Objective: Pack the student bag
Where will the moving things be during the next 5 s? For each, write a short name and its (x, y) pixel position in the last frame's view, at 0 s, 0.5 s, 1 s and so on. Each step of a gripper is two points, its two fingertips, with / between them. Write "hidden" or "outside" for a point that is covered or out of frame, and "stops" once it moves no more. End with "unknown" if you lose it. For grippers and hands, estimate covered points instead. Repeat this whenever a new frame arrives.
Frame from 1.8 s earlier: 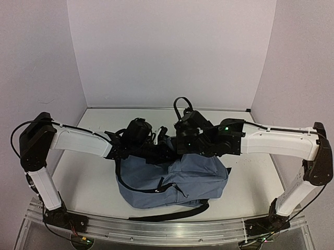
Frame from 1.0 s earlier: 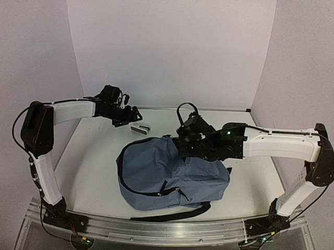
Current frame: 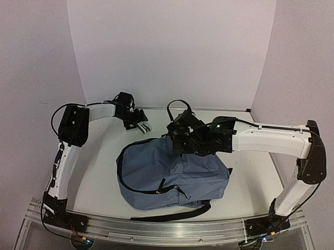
pale mint stapler: (142, 127) (147, 127) (148, 128) (138, 133) (124, 141) (117, 144) (117, 144) (117, 142) (119, 131) (136, 136) (157, 147)
left gripper: (136, 128)/(148, 121) (144, 126)/(151, 122) (142, 131)/(146, 128) (131, 138)/(134, 136) (117, 146)/(120, 143) (112, 145)/(118, 142) (112, 147)/(121, 145) (113, 148)/(121, 147) (116, 138)/(121, 136) (130, 145)/(136, 141) (148, 156)/(155, 150)

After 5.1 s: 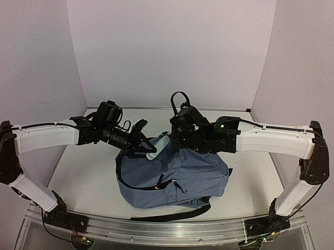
blue backpack: (171, 173) (170, 173) (169, 173) (169, 174) (169, 176) (169, 176) (169, 176) (169, 176) (169, 176) (169, 176) (169, 180)
left gripper: (149, 157)/(157, 151) (160, 156)/(167, 149) (171, 155)/(177, 147) (155, 150)/(166, 142) (119, 158)/(137, 150) (110, 165)/(122, 160) (114, 167)/(118, 164) (115, 166)/(117, 164) stops
right gripper: (176, 149)/(179, 148) (175, 149)/(177, 147) (173, 149)/(175, 147) (174, 151)/(172, 141) (175, 160)/(171, 145) (169, 153)/(164, 140) (164, 144)/(158, 135) (162, 143)/(159, 140) (163, 144)/(160, 141) (163, 144)/(161, 142) (174, 141)/(172, 137)

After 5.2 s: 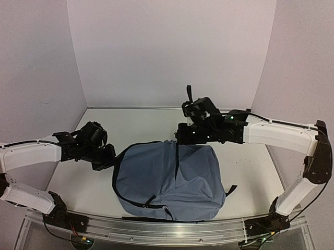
blue backpack: (169, 182) (169, 182) (169, 183) (170, 184) (170, 185) (170, 185) (170, 185) (172, 186) (173, 183) (171, 177) (163, 168)
left gripper: (115, 165)/(117, 163) (115, 165)/(117, 163) (131, 159)/(133, 157) (148, 152)/(150, 150) (166, 145)/(167, 143) (172, 146)/(173, 144) (174, 149)/(173, 144) (173, 149)/(173, 146) (170, 146)/(170, 144) (164, 140)/(164, 138) (155, 133)/(155, 131)
right gripper: (177, 140)/(175, 135) (176, 141)/(175, 137) (176, 144)/(176, 141) (177, 146)/(177, 144) (177, 149)/(177, 146) (177, 149)/(177, 147) (178, 149)/(178, 147) (178, 151)/(178, 148) (177, 154)/(177, 152) (180, 159)/(180, 157) (181, 161)/(181, 158)

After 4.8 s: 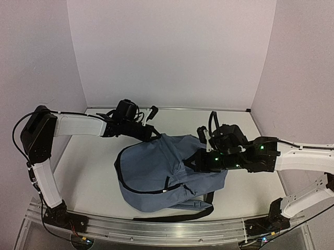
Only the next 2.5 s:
blue backpack: (168, 173) (158, 162) (150, 151) (148, 144) stops
left gripper: (160, 137)/(161, 135) (148, 130)/(149, 127) (132, 122)/(135, 118) (103, 119)/(108, 113) (72, 132)/(77, 124) (67, 151)/(73, 145)
right gripper: (184, 164)/(184, 161) (179, 158)/(179, 156) (191, 144)/(190, 140) (225, 128)/(223, 119) (249, 131)/(249, 117) (253, 143)/(255, 127)

